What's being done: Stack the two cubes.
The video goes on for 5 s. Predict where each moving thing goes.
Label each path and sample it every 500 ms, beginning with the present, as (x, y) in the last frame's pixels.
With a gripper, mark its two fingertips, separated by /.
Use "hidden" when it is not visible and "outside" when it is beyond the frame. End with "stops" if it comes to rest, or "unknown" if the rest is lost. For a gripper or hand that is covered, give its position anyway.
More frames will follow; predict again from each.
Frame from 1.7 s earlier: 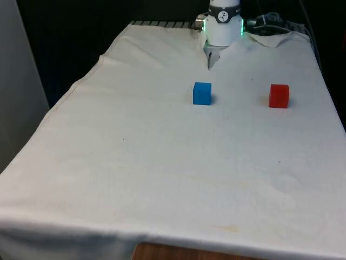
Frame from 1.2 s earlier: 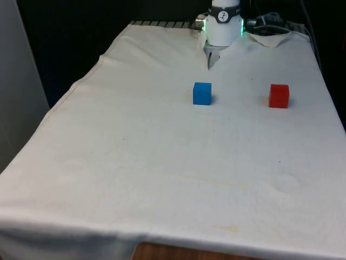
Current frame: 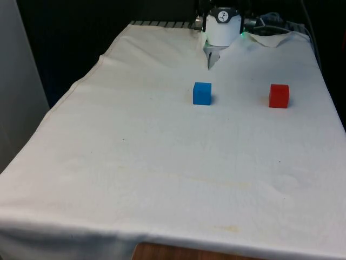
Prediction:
blue cube: (202, 94) (202, 94) (202, 94) (202, 94) (201, 94) (199, 94) (200, 86) (201, 76) (203, 66) (210, 58) (220, 51)
black two-finger gripper: (204, 31)/(241, 34) (199, 47)/(234, 50) (194, 63)/(228, 66) (189, 78)/(222, 81) (189, 88)/(215, 91) (189, 96)/(209, 99) (190, 88)/(210, 91) (191, 79)/(212, 81) (193, 70)/(214, 72) (199, 61)/(221, 63) (209, 55)/(231, 56)

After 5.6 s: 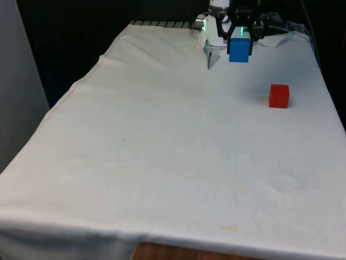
blue cube: (240, 50) (254, 54) (267, 59) (276, 68) (283, 76) (284, 78) (281, 79) stops
black two-finger gripper: (228, 54)/(250, 55) (242, 57)/(265, 59) (255, 63)/(277, 65) (264, 72)/(287, 73) (271, 80)/(294, 81) (272, 82)/(295, 83) (269, 83)/(292, 84) (269, 84)/(291, 84) (269, 84)/(291, 84) (267, 78)/(294, 79) (263, 72)/(297, 73)

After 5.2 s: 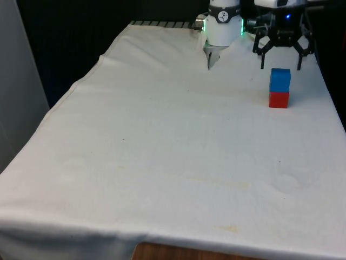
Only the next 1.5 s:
black two-finger gripper: (262, 69)/(298, 70) (256, 57)/(294, 60) (246, 51)/(284, 55) (235, 49)/(272, 53)

